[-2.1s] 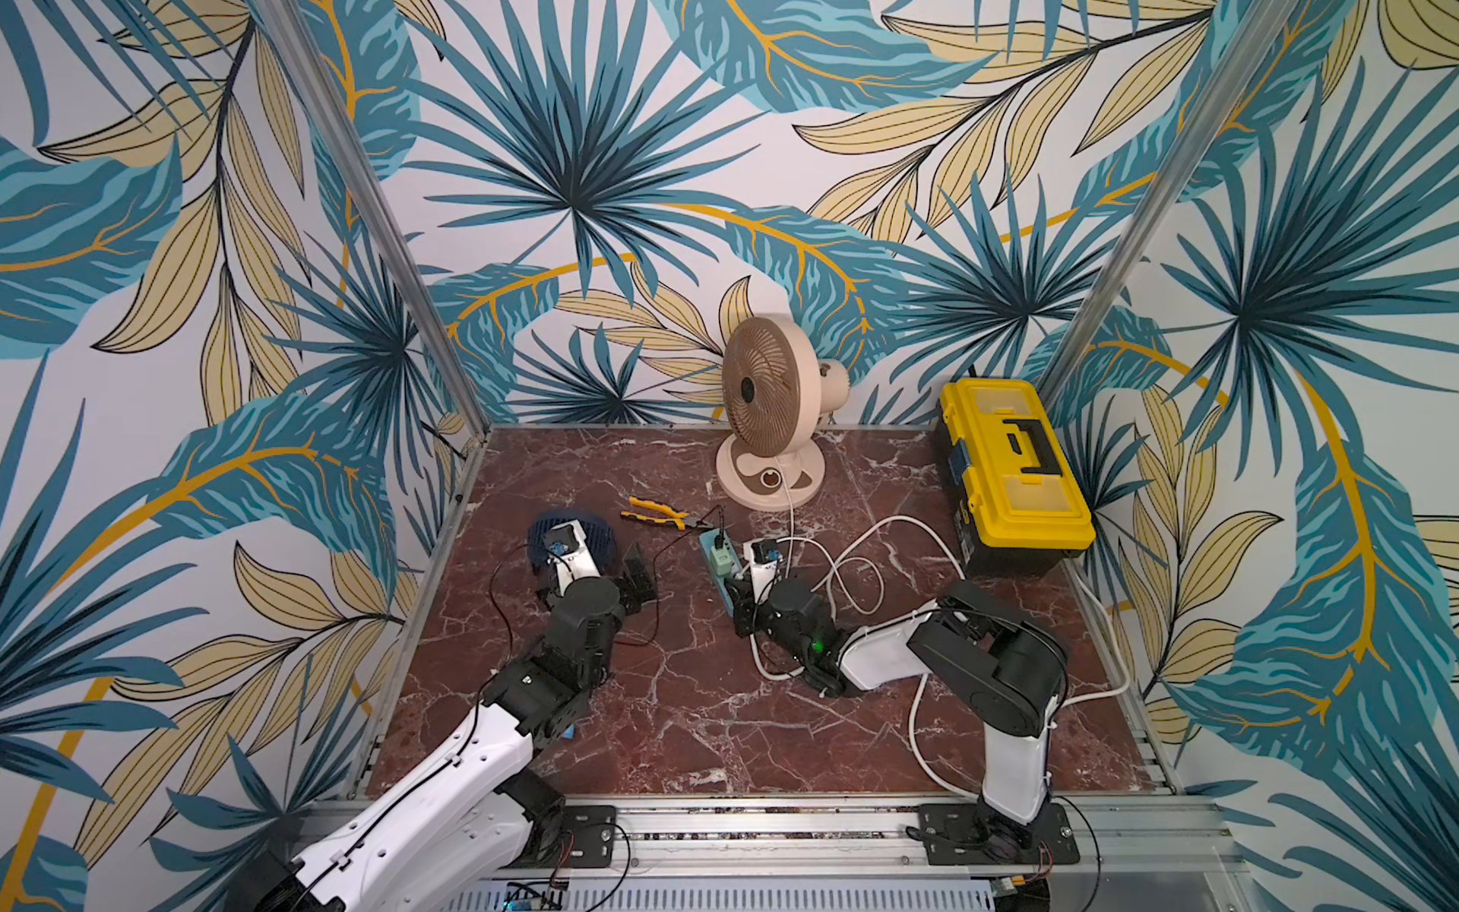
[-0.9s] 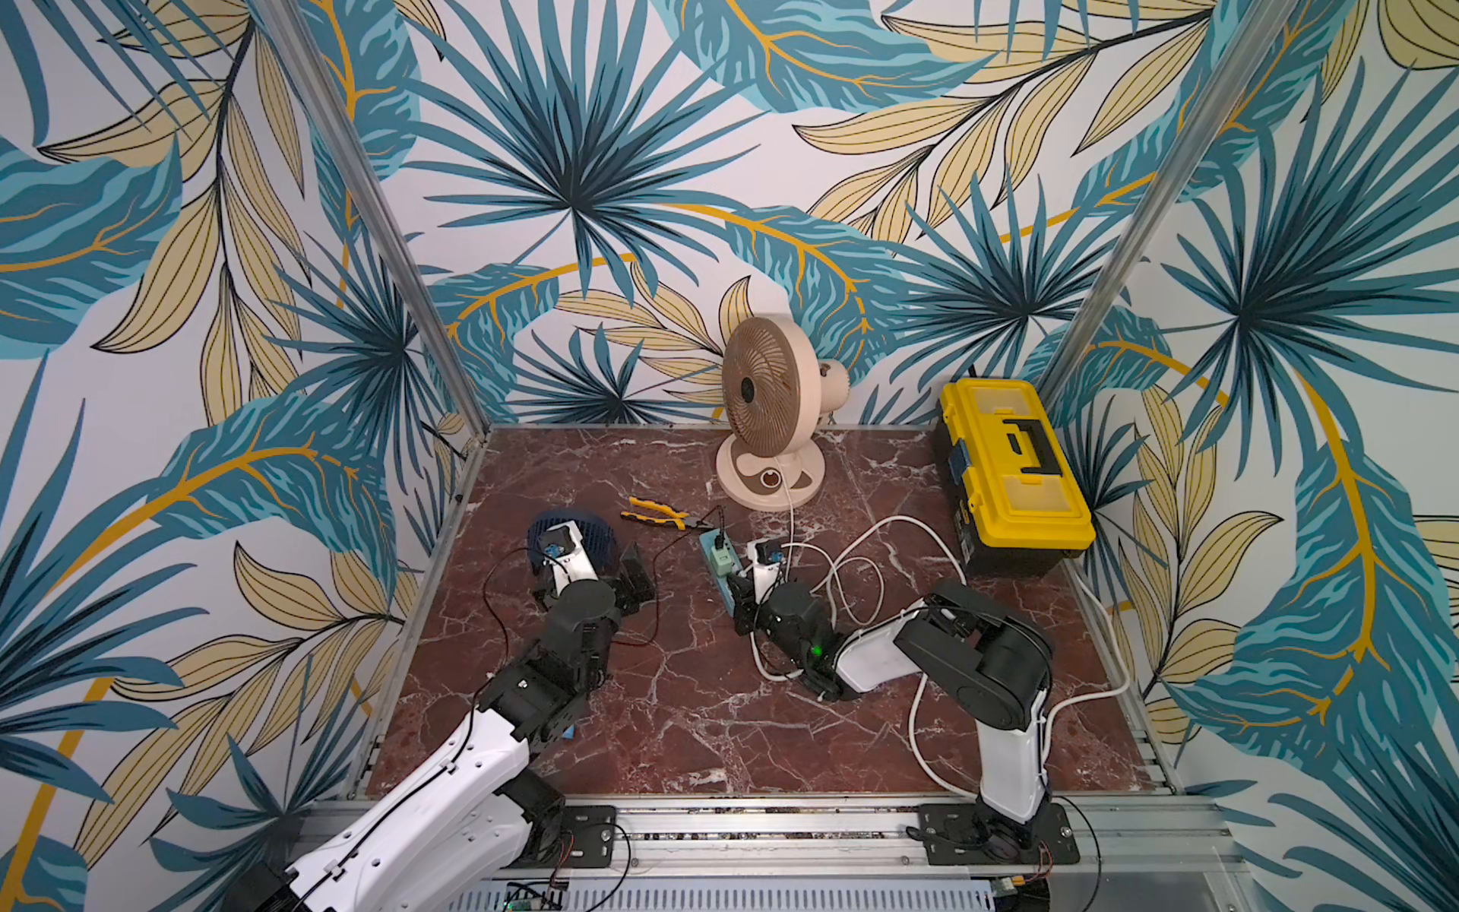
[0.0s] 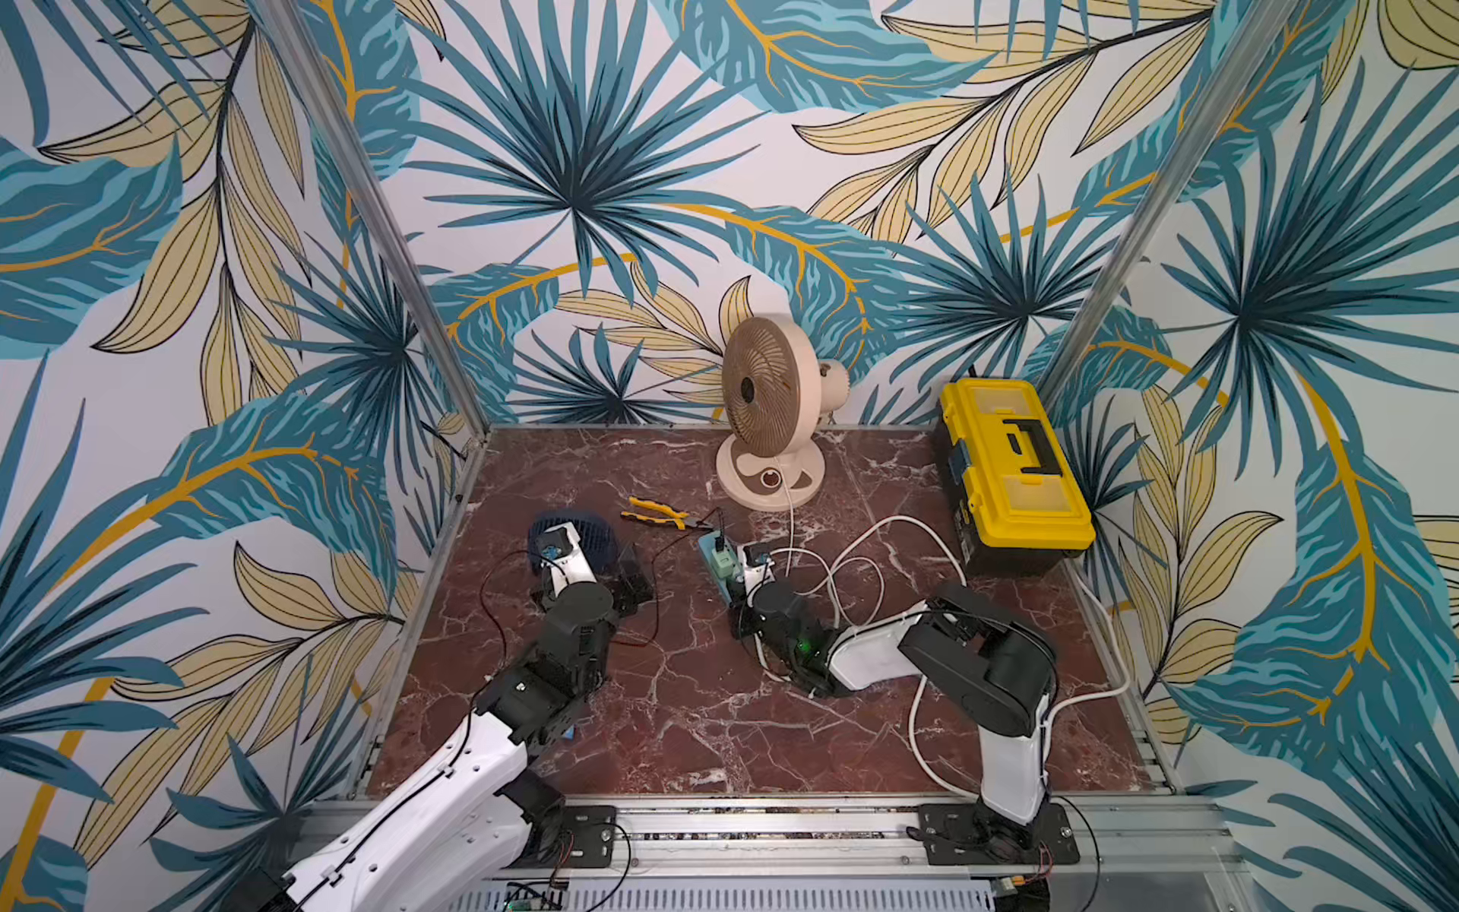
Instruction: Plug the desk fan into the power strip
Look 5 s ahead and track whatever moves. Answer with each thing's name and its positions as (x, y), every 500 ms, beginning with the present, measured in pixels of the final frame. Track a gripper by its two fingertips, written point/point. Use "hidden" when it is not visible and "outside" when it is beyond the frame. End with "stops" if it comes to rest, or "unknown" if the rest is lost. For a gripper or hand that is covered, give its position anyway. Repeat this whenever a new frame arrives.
left gripper: (568, 543)/(631, 545) (568, 543)/(631, 543) (566, 544)/(629, 542) (563, 545)/(627, 541) (564, 545)/(628, 541) (565, 545)/(629, 542) (565, 545)/(629, 543) (571, 545)/(635, 548) (581, 547)/(645, 557) (590, 548)/(654, 558) (600, 551)/(664, 557)
right gripper: (729, 586)/(743, 579) (729, 586)/(743, 579) (726, 586)/(740, 578) (723, 586)/(737, 577) (723, 585)/(736, 576) (723, 584)/(736, 575) (721, 584)/(734, 575) (719, 582)/(732, 573) (720, 581)/(734, 572) (723, 598)/(744, 570) (734, 622)/(762, 579)

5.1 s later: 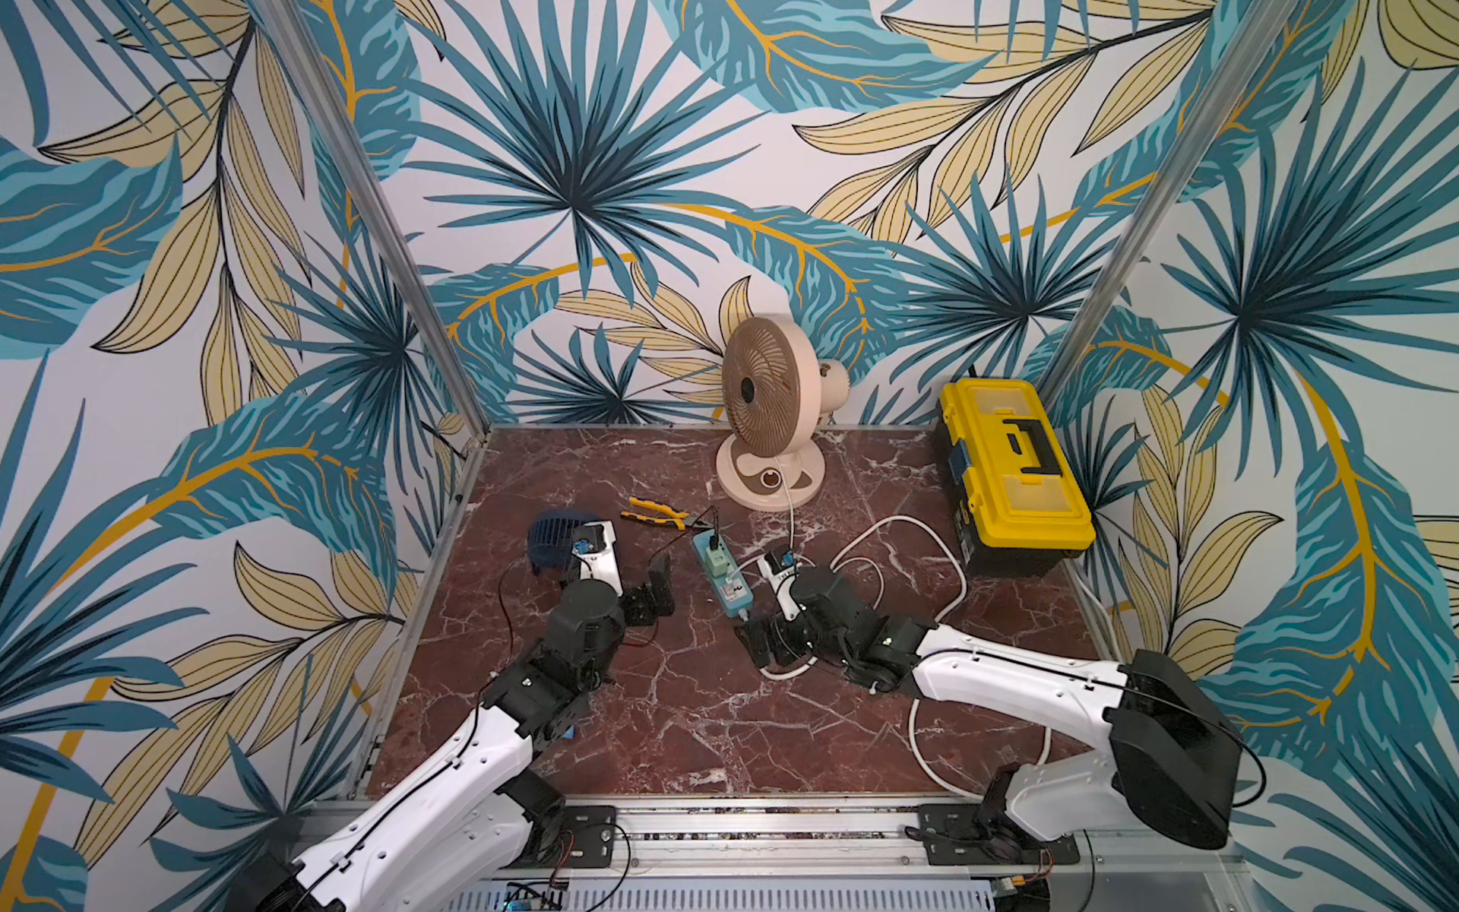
left gripper: (602, 552)/(666, 556) (587, 555)/(653, 549) (576, 559)/(645, 554) (581, 559)/(649, 561) (589, 558)/(654, 568) (550, 554)/(623, 560) (515, 545)/(596, 545) (527, 546)/(603, 550) (540, 545)/(613, 555) stops
right gripper: (736, 627)/(766, 581) (781, 623)/(823, 580) (813, 620)/(858, 578) (843, 607)/(892, 576) (883, 573)/(940, 562) (931, 555)/(996, 553) (951, 568)/(1018, 569) (936, 568)/(998, 571) (922, 567)/(981, 571) stops

